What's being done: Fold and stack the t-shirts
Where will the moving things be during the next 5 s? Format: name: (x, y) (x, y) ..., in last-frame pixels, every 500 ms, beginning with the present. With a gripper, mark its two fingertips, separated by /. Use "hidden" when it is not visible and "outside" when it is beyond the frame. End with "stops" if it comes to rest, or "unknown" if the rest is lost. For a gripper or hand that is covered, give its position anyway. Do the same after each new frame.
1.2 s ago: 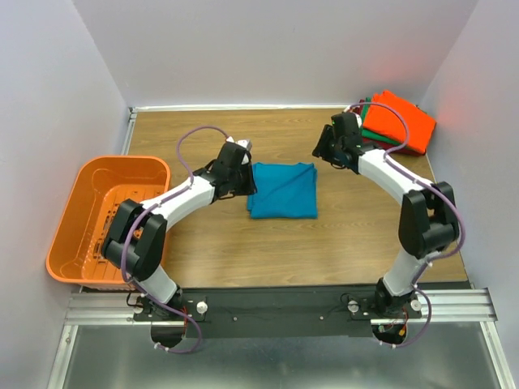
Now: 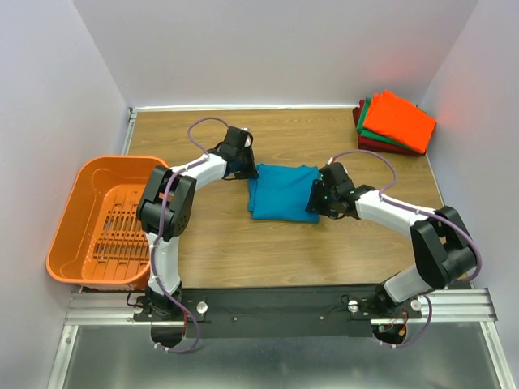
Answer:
teal folded t-shirt: (284, 193) (284, 193) (287, 193) (287, 193) (287, 194) (292, 188) (308, 166) (335, 135) (366, 106) (379, 87) (390, 93)
robot's left gripper: (257, 175)/(257, 175) (269, 190)/(269, 190) (274, 211)/(274, 211) (282, 206)/(282, 206) (287, 216)/(287, 216) (288, 206)/(288, 206) (263, 171)/(263, 171) (253, 177)/(253, 177) stops
robot's right gripper: (307, 208)/(320, 211) (315, 182)/(333, 189) (310, 184)/(327, 190) (308, 183)/(325, 189) (298, 184)/(313, 187) (307, 185)/(307, 185) (321, 158)/(321, 158) (348, 119)/(348, 119) (373, 92)/(373, 92) (385, 71)/(385, 71) (404, 92)/(411, 91)

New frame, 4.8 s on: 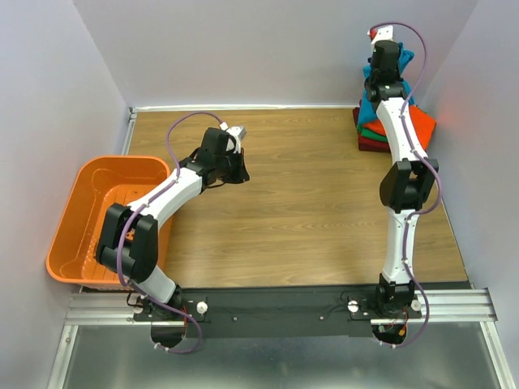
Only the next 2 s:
teal folded t-shirt: (387, 84) (393, 104) (397, 113) stops
robot's left gripper: (249, 177)/(249, 177) (250, 179)/(250, 179) (242, 169)/(242, 169) (229, 158)/(229, 158) (226, 161)/(226, 161)
robot's right gripper: (395, 73)/(395, 73) (400, 103)/(425, 103) (349, 100)/(374, 104) (310, 162)/(333, 166) (321, 166)/(343, 171)

